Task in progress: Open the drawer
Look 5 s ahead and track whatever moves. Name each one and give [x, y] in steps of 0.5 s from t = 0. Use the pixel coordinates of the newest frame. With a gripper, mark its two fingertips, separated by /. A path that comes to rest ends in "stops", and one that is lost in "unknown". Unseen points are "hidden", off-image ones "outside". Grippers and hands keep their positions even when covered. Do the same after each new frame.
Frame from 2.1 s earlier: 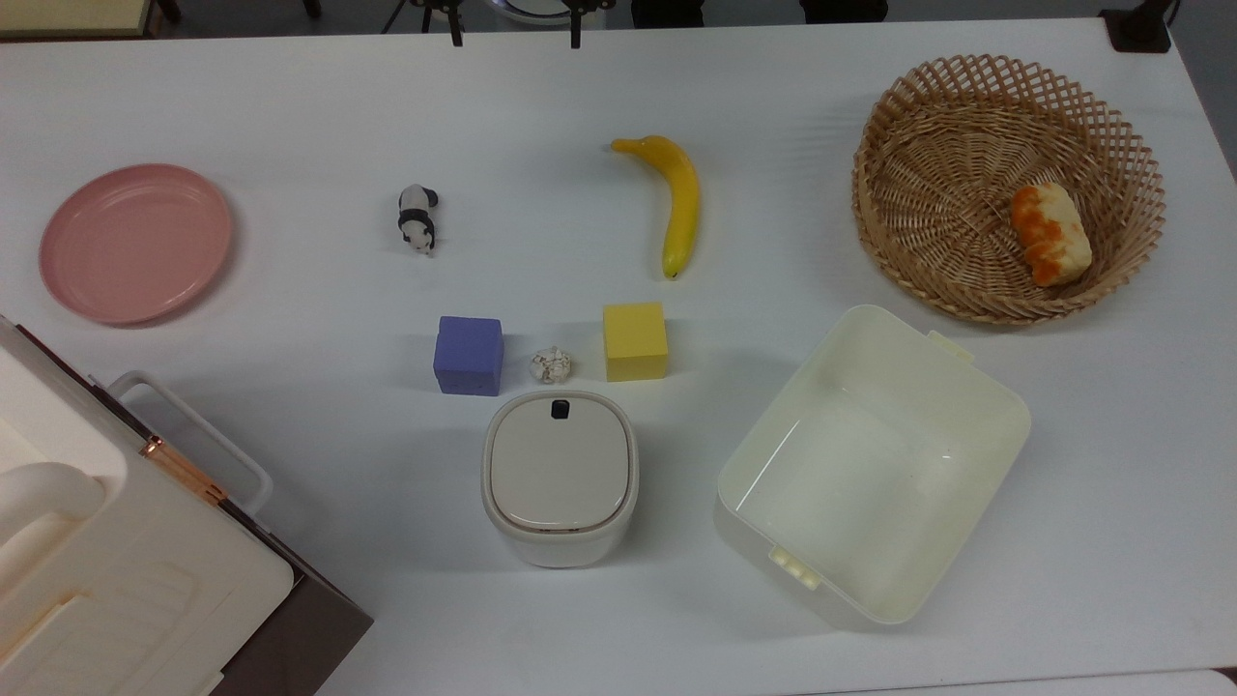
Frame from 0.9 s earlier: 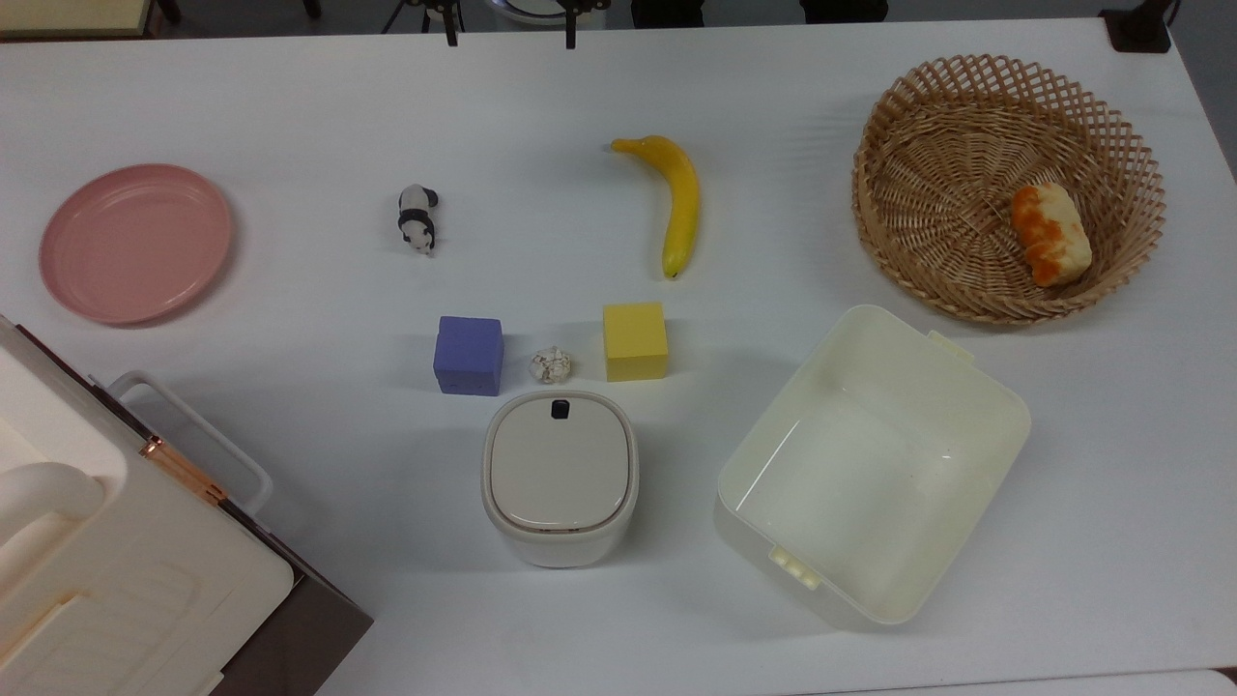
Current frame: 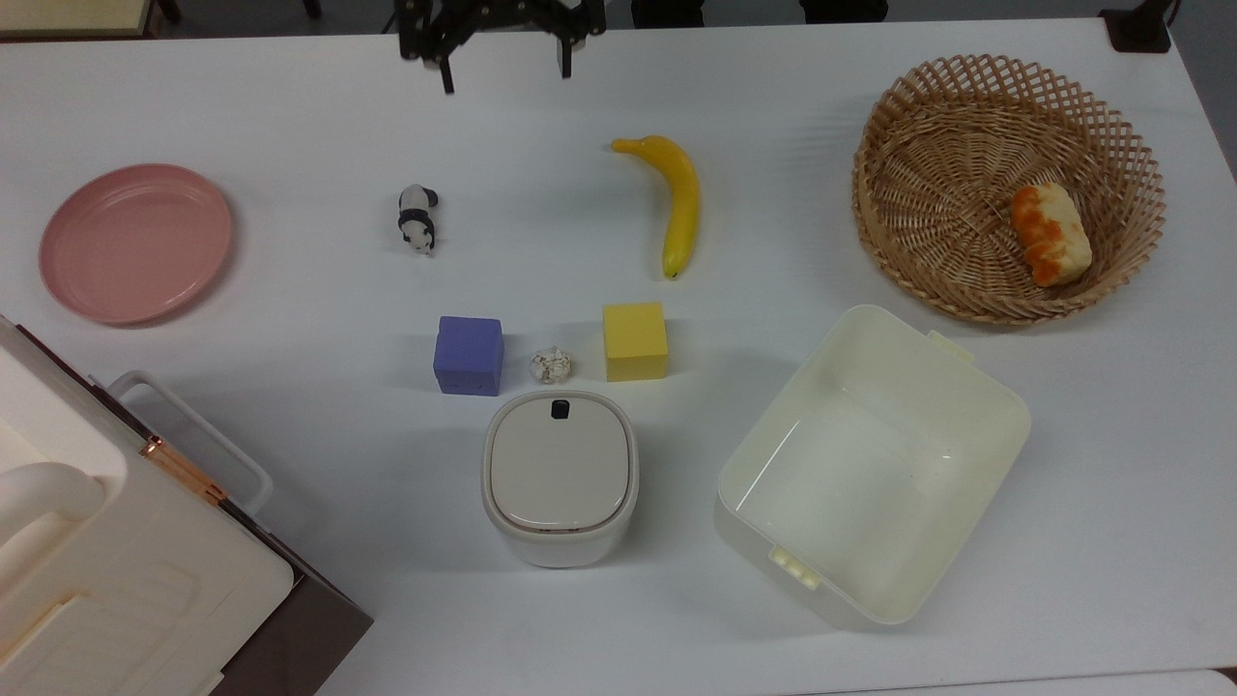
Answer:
gripper: [453, 92]/[559, 78] [414, 175]/[518, 149] [388, 302]/[488, 278] [306, 396]/[402, 376] [222, 426]/[314, 408] [178, 430]/[260, 409] [176, 436]/[244, 416] [169, 440]/[228, 423] [188, 441]/[207, 435] [189, 440]/[205, 436] [197, 431]/[214, 427]

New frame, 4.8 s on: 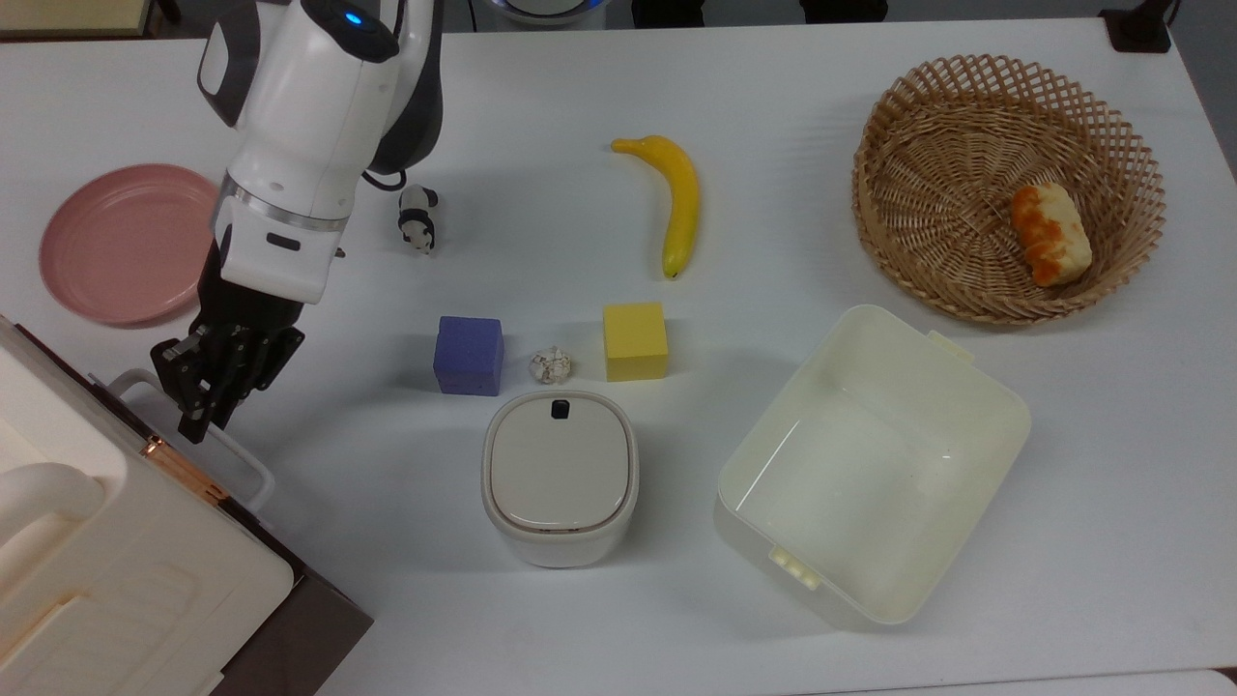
wooden drawer with white handle: [106, 508] [142, 479] [175, 453] [193, 441] stops
gripper: [189, 439]/[206, 434] [225, 403]/[241, 398] [262, 370]/[276, 367] [283, 360]/[297, 357] [289, 360]/[303, 357] [303, 357]/[363, 345] [381, 308]/[467, 299] [439, 194]/[543, 183] [457, 95]/[567, 93] [455, 77]/[564, 78] [473, 59]/[581, 58]

